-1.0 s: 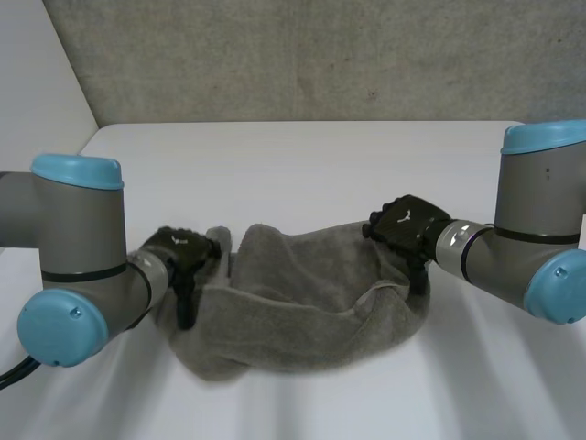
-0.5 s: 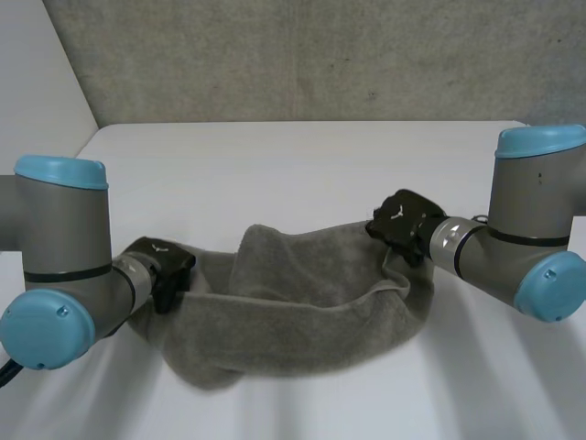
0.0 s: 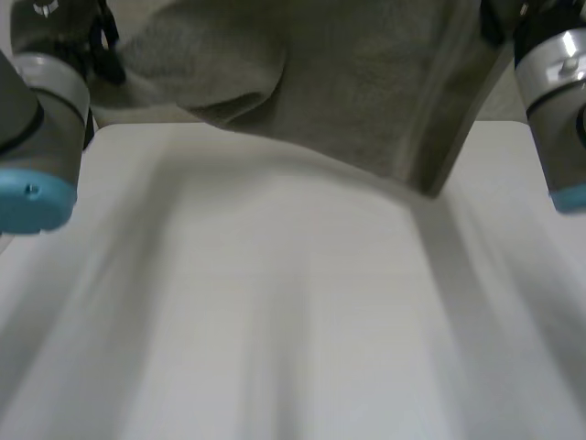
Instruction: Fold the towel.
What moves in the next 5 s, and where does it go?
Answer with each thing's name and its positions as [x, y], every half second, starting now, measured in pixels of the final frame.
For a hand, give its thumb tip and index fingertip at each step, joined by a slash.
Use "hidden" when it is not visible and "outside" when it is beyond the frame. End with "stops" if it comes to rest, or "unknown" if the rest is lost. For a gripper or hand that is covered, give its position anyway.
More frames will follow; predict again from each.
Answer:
gray towel: [316, 73] [299, 233] [294, 240] [295, 235] [312, 223] [331, 211] [275, 116] [290, 209] [293, 239] [292, 234] [297, 239]
left black robot hand: [120, 78]/[114, 44] [149, 285]/[165, 251] [168, 314]/[188, 263] [184, 295]/[205, 246] [166, 241]/[179, 204] [152, 184]/[165, 135] [127, 104]/[137, 65] [157, 258]/[176, 215] [155, 309]/[174, 259] [114, 295]/[129, 250] [90, 273]/[107, 224]
right black robot hand: [495, 42]/[485, 14] [447, 288]/[423, 256] [454, 289]/[431, 258] [459, 279]/[437, 247] [479, 219]/[456, 187] [508, 106]/[480, 69] [494, 65]/[474, 21] [490, 220]/[470, 183] [498, 263]/[479, 231] [509, 259]/[489, 226] [523, 254]/[496, 218]

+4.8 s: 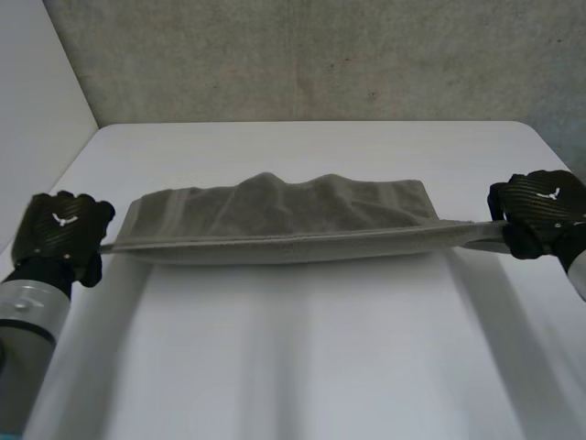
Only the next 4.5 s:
gray towel: [293, 225] [304, 260] [302, 262] [301, 260] [336, 264] [366, 269] [343, 272] [319, 275] [298, 280] [279, 286]
left black robot hand: [92, 280]/[105, 234] [89, 261]/[111, 209] [130, 240]/[145, 185] [154, 247]/[156, 166] [161, 251]/[159, 163] [167, 251]/[163, 161] [176, 246]/[175, 153] [186, 241]/[186, 146] [206, 258]/[210, 167] [233, 291]/[242, 208]
right black robot hand: [518, 253]/[497, 218] [529, 255]/[494, 217] [485, 227]/[455, 176] [479, 293]/[444, 226] [531, 286]/[504, 228] [567, 262]/[550, 216] [501, 266]/[478, 221] [436, 270]/[406, 225] [382, 287]/[350, 234] [335, 313]/[304, 245]

